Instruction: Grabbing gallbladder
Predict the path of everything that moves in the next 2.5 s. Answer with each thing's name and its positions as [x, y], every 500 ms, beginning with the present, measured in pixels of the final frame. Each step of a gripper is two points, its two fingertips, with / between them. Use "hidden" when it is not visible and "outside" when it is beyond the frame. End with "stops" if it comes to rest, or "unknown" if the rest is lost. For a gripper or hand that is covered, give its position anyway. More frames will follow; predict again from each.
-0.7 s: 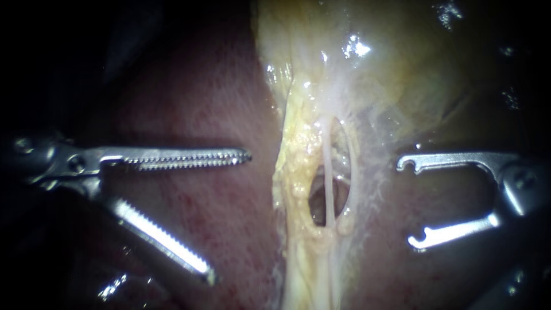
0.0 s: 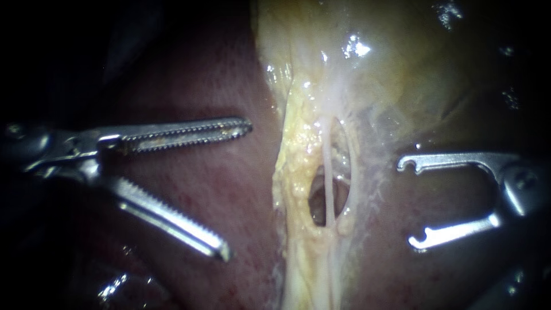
left gripper: [251, 126]/[229, 256] [262, 121]/[268, 216] [279, 125]/[293, 198] [287, 134]/[298, 188] [296, 144]/[301, 173] [302, 152]/[303, 160]

